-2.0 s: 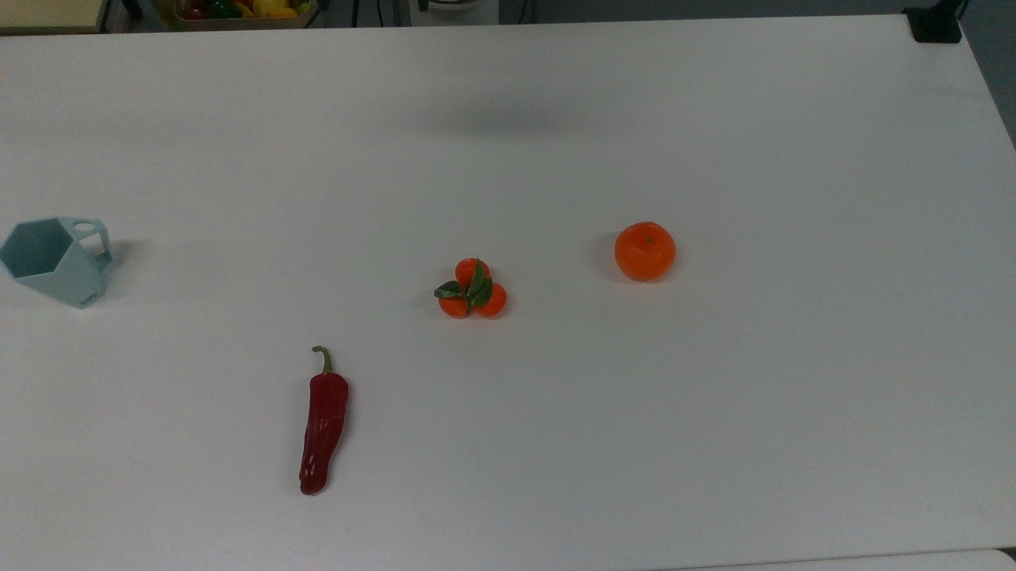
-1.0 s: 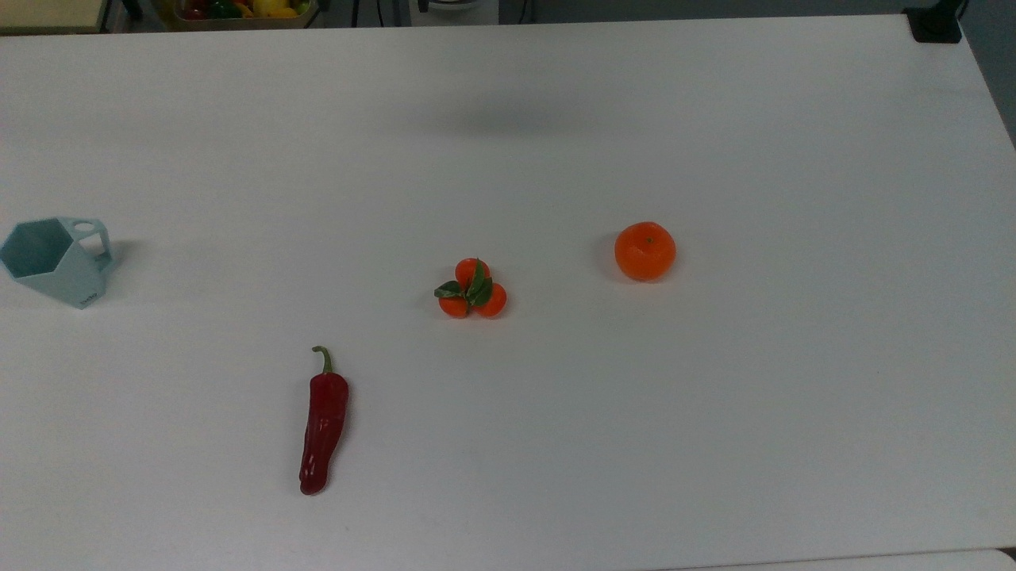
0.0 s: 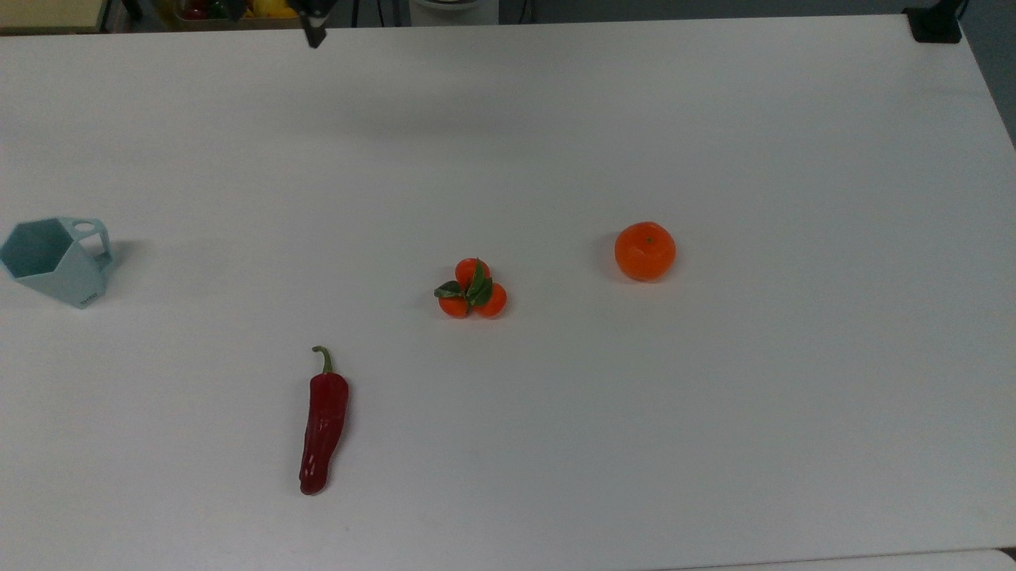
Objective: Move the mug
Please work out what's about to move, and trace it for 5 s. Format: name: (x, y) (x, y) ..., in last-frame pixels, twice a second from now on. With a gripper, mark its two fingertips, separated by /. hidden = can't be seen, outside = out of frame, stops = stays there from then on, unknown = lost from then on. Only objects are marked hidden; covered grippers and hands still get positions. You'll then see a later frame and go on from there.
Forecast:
light blue hexagonal mug: (59, 262) (59, 262) (59, 262) (59, 262) (59, 262) (59, 262) (59, 262) (58, 262) (48, 263) (33, 255) (20, 222)
gripper: (238, 17)/(309, 38) (115, 60)/(158, 98) (85, 106)/(115, 149) (87, 168)/(112, 212) (88, 206)/(112, 250) (89, 226)/(110, 266) (104, 245)/(117, 269) (103, 248)/(114, 268) (102, 254)/(108, 264) (83, 247)/(88, 258) (60, 210)/(68, 220)

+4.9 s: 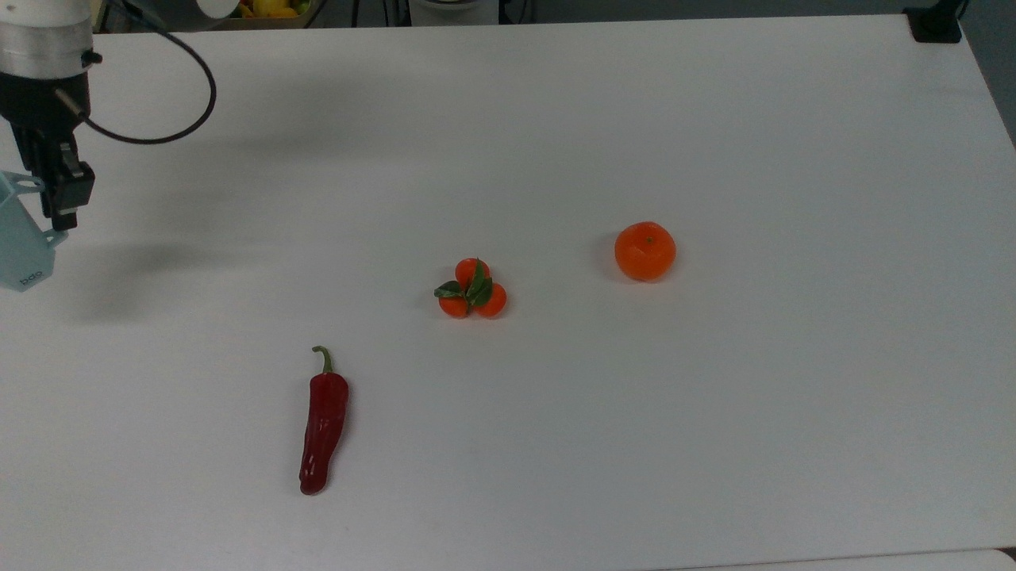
light blue hexagonal mug: (5, 228) (141, 173) (313, 140) (397, 153) (411, 166) stops
gripper: (54, 215)/(62, 225) (181, 141)/(197, 147) (333, 110)/(352, 111) (400, 133)/(417, 132) (407, 151)/(423, 149) (408, 154)/(424, 151) (399, 150)/(436, 145) (386, 115)/(452, 103) (390, 57)/(464, 47) outside outside

